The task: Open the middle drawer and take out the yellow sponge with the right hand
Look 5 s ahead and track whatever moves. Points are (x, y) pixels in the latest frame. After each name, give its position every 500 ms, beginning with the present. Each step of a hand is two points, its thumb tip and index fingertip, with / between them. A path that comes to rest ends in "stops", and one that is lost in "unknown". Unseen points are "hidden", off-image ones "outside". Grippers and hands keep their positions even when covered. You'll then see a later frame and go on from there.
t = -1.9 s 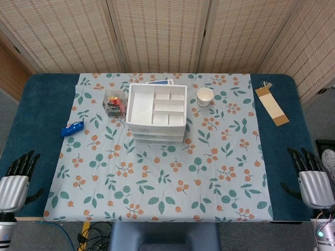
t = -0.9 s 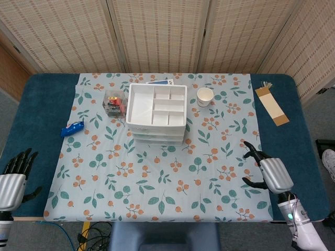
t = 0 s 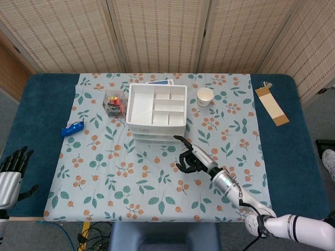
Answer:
clear plastic drawer: (157, 118) (157, 118) (157, 118) (157, 117) (156, 118) (156, 124) (156, 125) (157, 125) (157, 126) (157, 126) (154, 139)
yellow sponge: hidden hidden hidden hidden hidden (155, 128) (155, 128) (155, 129) (155, 129) (155, 129) (154, 141)
left robot hand: (38, 185)/(33, 150) (37, 185)/(32, 149) (37, 184)/(32, 149) (38, 184)/(35, 149) (39, 185)/(36, 150) (40, 186)/(38, 150) (43, 186)/(40, 151) (44, 186)/(42, 151) stops
right robot hand: (176, 164)/(174, 136) (160, 160)/(157, 134) (152, 157)/(150, 133) (150, 155)/(148, 132) (149, 156)/(146, 133) (151, 162)/(146, 140) (156, 169)/(151, 145) (167, 173)/(158, 146) (176, 162)/(170, 136) (175, 161)/(167, 139) (175, 170)/(166, 153)

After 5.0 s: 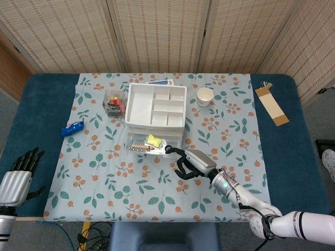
clear plastic drawer: (154, 139) (155, 146) stops
yellow sponge: (154, 141) (154, 148) (154, 148) (154, 148) (154, 148) (154, 148) (154, 148) (152, 149) (151, 149) (152, 149) (159, 145)
left robot hand: (46, 186)/(44, 151) (47, 186)/(44, 151) (45, 185)/(43, 150) (43, 186)/(40, 150) (41, 187)/(38, 152) (39, 188)/(35, 152) (37, 189)/(32, 154) (36, 190)/(30, 155) (34, 190)/(28, 155) (33, 190)/(27, 155) (36, 188)/(30, 153)
right robot hand: (175, 170)/(166, 153) (178, 178)/(168, 156) (179, 177)/(166, 147) (166, 157)/(152, 142) (163, 152)/(147, 135) (160, 152)/(145, 137) (157, 152)/(142, 139) (155, 152)/(142, 140) (154, 153)/(141, 142) (154, 152)/(142, 142) (163, 150)/(151, 137)

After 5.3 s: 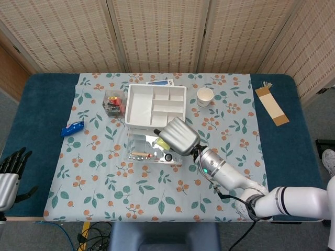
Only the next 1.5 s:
yellow sponge: (163, 143) (203, 152) (198, 159) (189, 161)
left robot hand: (37, 187)/(32, 152) (46, 184)/(42, 149) (47, 185)/(44, 150) (48, 185)/(45, 150)
right robot hand: (169, 148)/(155, 133) (207, 159)/(199, 144) (202, 165)/(195, 152) (198, 170)/(187, 149)

